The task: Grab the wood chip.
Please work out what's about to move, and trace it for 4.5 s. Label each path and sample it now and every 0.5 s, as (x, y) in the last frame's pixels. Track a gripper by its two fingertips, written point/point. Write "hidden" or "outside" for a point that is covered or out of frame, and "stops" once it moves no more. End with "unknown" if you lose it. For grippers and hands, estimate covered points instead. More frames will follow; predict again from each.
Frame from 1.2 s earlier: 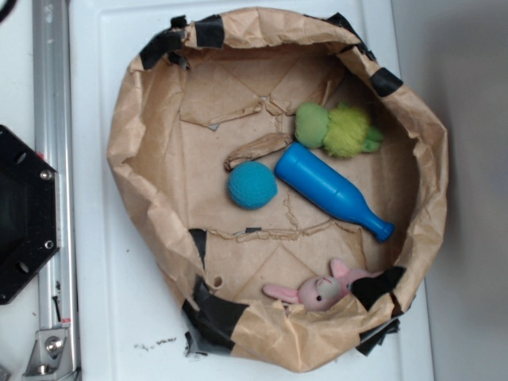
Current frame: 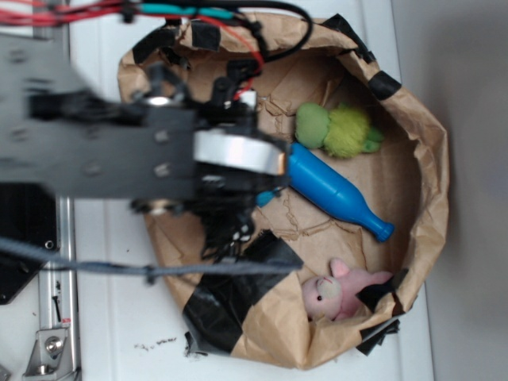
teal ball: (252, 185) (249, 185) (245, 185) (244, 185) (252, 185) (260, 185) (268, 186) (269, 185) stops
blue plastic bottle: (330, 190) (330, 190) (330, 190) (331, 190) (333, 190) (336, 191) (338, 191) (340, 191) stops
black robot gripper: (216, 238)/(222, 91) (215, 208)/(228, 90) (214, 177)/(234, 90) (214, 154)/(240, 91) (221, 160)/(249, 102) (228, 165)/(259, 112) (235, 171)/(268, 123) (238, 169)/(273, 122) (237, 170)/(265, 124) (238, 166)/(254, 135)

